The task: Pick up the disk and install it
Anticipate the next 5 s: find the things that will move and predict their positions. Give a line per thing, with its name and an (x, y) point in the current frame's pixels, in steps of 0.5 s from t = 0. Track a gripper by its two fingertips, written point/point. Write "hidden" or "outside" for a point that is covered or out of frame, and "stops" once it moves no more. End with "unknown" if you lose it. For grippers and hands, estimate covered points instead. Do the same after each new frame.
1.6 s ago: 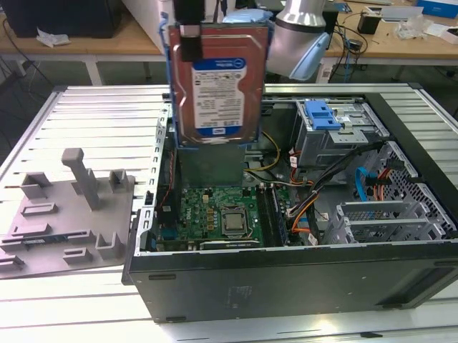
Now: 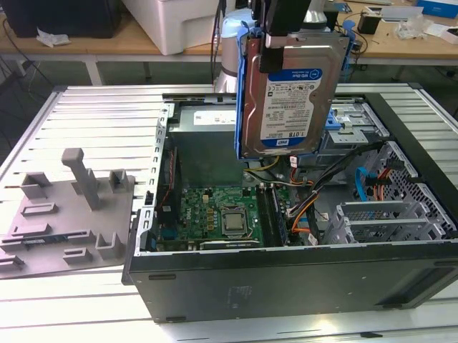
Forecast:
hard disk in blue caddy: (289, 94) (289, 94) (289, 94) (289, 94) (289, 95) (290, 96) (290, 97) (291, 99) (295, 101) (300, 103) (306, 106)
gripper: (264, 62)/(270, 72) (264, 62)/(270, 72) (264, 62)/(271, 72) (264, 62)/(271, 72) (264, 62)/(271, 72) (264, 62)/(271, 73) (265, 64)/(271, 75) (267, 66)/(272, 77) (270, 68)/(275, 79) (275, 70)/(280, 82) (281, 72)/(286, 84)

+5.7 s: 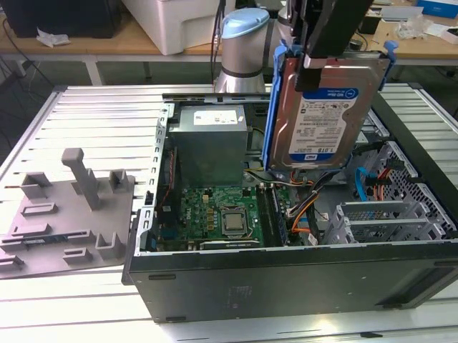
hard disk in blue caddy: (323, 111) (332, 115) (341, 119) (354, 123) (367, 127) (379, 132) (392, 136) (405, 140) (419, 143) (430, 146) (431, 147)
gripper: (297, 77)/(303, 90) (309, 81)/(317, 94) (319, 85)/(326, 98) (331, 89)/(340, 102) (343, 93)/(352, 106) (355, 97)/(366, 111) (370, 101)/(382, 116) (385, 105)/(398, 120) (401, 108)/(414, 124) (409, 110)/(423, 125) (409, 112)/(423, 127)

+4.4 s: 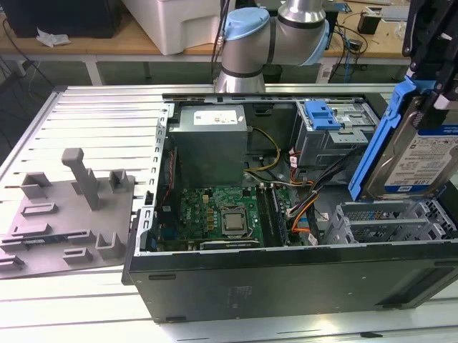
hard disk in blue caddy: (430, 146) (431, 147) (430, 148) (429, 149) (427, 148) (427, 149) (427, 150) (427, 151) (426, 153) stops
gripper: (408, 110)/(422, 125) (409, 111)/(423, 127) (408, 113)/(422, 128) (407, 113)/(420, 129) (406, 113)/(419, 128) (406, 114)/(419, 129) (406, 115)/(419, 131) (405, 117)/(418, 132) (405, 118)/(417, 134) (404, 120)/(417, 136) (403, 122)/(416, 138)

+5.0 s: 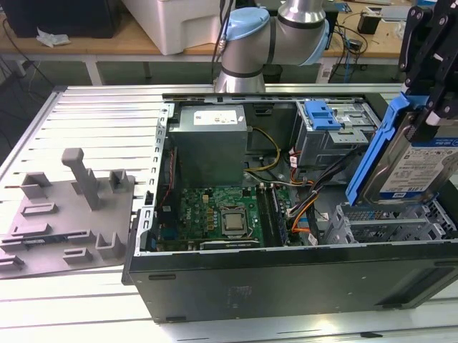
hard disk in blue caddy: (425, 156) (425, 157) (424, 158) (424, 159) (423, 159) (423, 160) (422, 161) (422, 161) stops
gripper: (403, 122)/(416, 138) (403, 123)/(415, 139) (402, 125)/(414, 141) (401, 126)/(414, 142) (401, 126)/(413, 142) (400, 127)/(412, 143) (400, 128)/(412, 144) (399, 128)/(411, 144) (399, 129)/(412, 145) stops

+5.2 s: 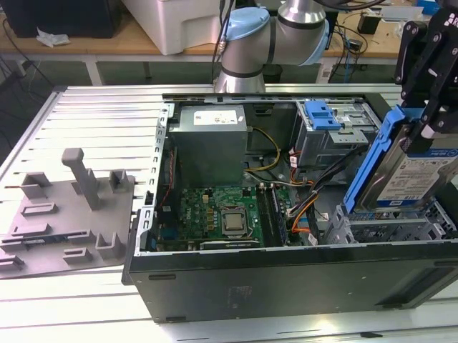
hard disk in blue caddy: (422, 165) (422, 166) (421, 167) (421, 168) (420, 170) (419, 171) (418, 172) (417, 173) (416, 174) (415, 175) (414, 177)
gripper: (400, 133)/(412, 149) (399, 134)/(411, 150) (399, 135)/(410, 152) (398, 136)/(410, 153) (397, 138)/(409, 154) (396, 139)/(408, 156) (395, 141)/(407, 157) (395, 142)/(406, 158) (394, 143)/(405, 160) stops

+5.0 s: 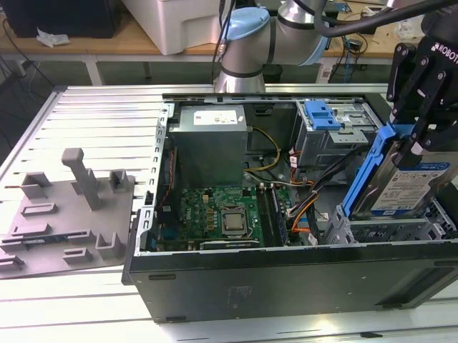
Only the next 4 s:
hard disk in blue caddy: (414, 177) (413, 179) (412, 181) (410, 182) (409, 184) (408, 186) (406, 188) (405, 189) (404, 191)
gripper: (392, 146)/(403, 163) (391, 149)/(402, 165) (390, 151)/(400, 167) (388, 153)/(399, 170) (387, 155)/(397, 172) (386, 158)/(396, 175) (385, 160)/(395, 176) (384, 162)/(394, 178) (383, 163)/(393, 180)

